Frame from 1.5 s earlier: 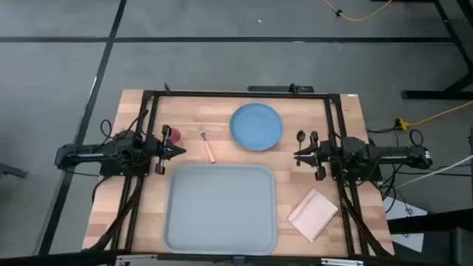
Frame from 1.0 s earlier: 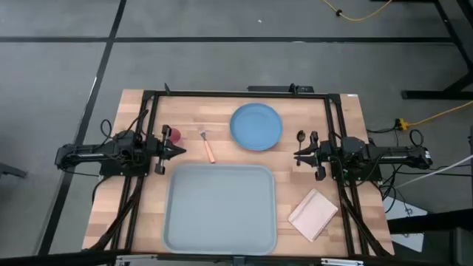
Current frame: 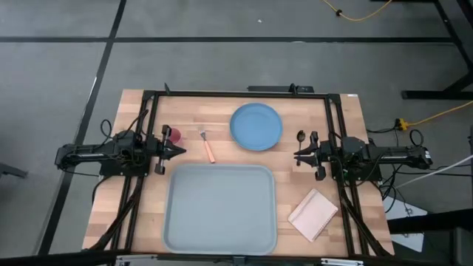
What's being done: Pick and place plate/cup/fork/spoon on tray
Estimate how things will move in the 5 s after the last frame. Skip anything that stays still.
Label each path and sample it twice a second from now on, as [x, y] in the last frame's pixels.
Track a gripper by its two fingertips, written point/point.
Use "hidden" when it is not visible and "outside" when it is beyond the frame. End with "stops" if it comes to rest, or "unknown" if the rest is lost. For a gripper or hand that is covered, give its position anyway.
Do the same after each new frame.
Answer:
robot's left gripper: [186, 151]/[186, 151] [186, 151]/[186, 151] [186, 151]/[186, 151] [186, 151]/[186, 151] [181, 147]/[181, 147] [170, 138]/[170, 138] [176, 131]/[176, 134] [180, 131]/[180, 136] [181, 132]/[182, 137] [184, 138]/[186, 140] [187, 141]/[190, 143]

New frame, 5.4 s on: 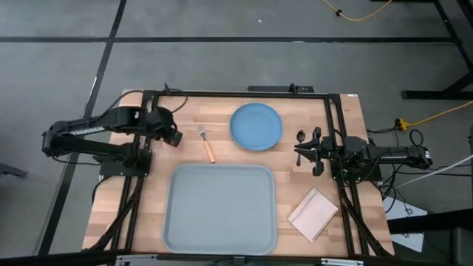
robot's left gripper: [171, 133]/[175, 135] [175, 136]/[180, 139] [177, 137]/[181, 140] [178, 140]/[182, 143] [178, 143]/[182, 146] [180, 144]/[180, 144] [188, 164]/[189, 164] [190, 182]/[190, 182] stops

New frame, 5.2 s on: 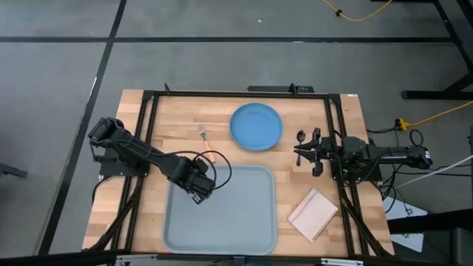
robot's left gripper: [191, 183]/[192, 184] [184, 179]/[185, 181] [208, 147]/[208, 149] [204, 108]/[205, 109] [220, 113]/[221, 114] [208, 142]/[208, 143] [207, 154]/[207, 156] [199, 154]/[199, 156] [194, 154]/[194, 155] stops
robot's right gripper: [294, 150]/[294, 147] [294, 150]/[294, 147] [300, 142]/[300, 139] [308, 128]/[309, 125] [274, 117]/[276, 115] [271, 128]/[272, 126] [267, 143]/[267, 141] [259, 145]/[259, 142] [263, 149]/[263, 146] [266, 149]/[265, 146] [267, 147]/[266, 144]

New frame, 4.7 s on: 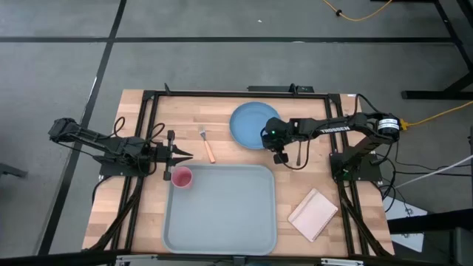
blue plate: [255, 126] [256, 126] [256, 123] [253, 122] [248, 151] [240, 190] [225, 211] [222, 208] [223, 213] stops
robot's right gripper: [267, 148]/[266, 145] [270, 148]/[269, 145] [269, 144]/[268, 143] [258, 145]/[258, 145] [252, 179]/[252, 179] [252, 222]/[252, 221] [238, 239]/[238, 238] [235, 237]/[234, 234] [231, 237]/[231, 235] [234, 244]/[233, 241] [231, 242]/[230, 237]

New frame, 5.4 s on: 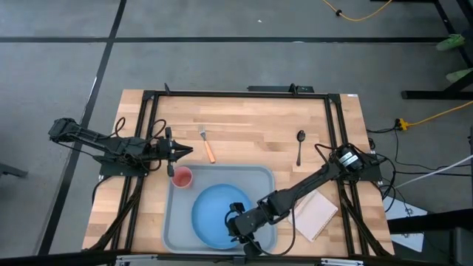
fork with orange handle: [208, 146] [208, 146] [208, 146] [208, 146] [208, 146] [208, 146] [208, 146] hidden hidden hidden [219, 137]
robot's left gripper: [193, 149]/[193, 150] [189, 150]/[189, 152] [185, 160]/[184, 161] [177, 163]/[176, 165] [184, 162]/[184, 164] [185, 155]/[185, 157] stops
robot's right gripper: [231, 241]/[229, 236] [229, 240]/[228, 235] [214, 197]/[215, 192] [203, 158]/[205, 154] [201, 126]/[203, 122] [197, 139]/[199, 136] [201, 143]/[204, 140] [200, 150]/[202, 146] [205, 148]/[208, 145] [206, 143]/[208, 140] [216, 138]/[219, 135]

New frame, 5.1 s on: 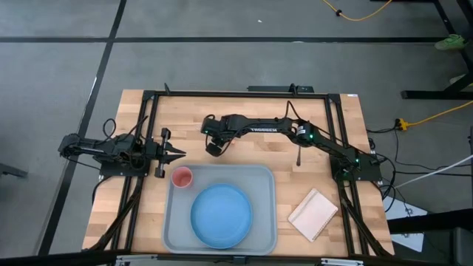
fork with orange handle: [219, 137] [219, 136] [219, 136] [226, 149] [234, 162] [244, 179] [261, 203] stops
robot's left gripper: [185, 154]/[185, 155] [185, 154]/[185, 155] [186, 154]/[186, 156] [186, 154]/[186, 156] [186, 154]/[186, 156] [186, 155]/[186, 156] [182, 166]/[182, 168] stops
robot's right gripper: [217, 140]/[219, 136] [225, 140]/[227, 136] [227, 147]/[229, 143] [228, 150]/[230, 147] [233, 156]/[236, 153] [250, 197]/[254, 196] [265, 219]/[268, 219] [259, 218]/[263, 218] [263, 223]/[269, 223] [262, 223]/[268, 223] [259, 217]/[264, 217]

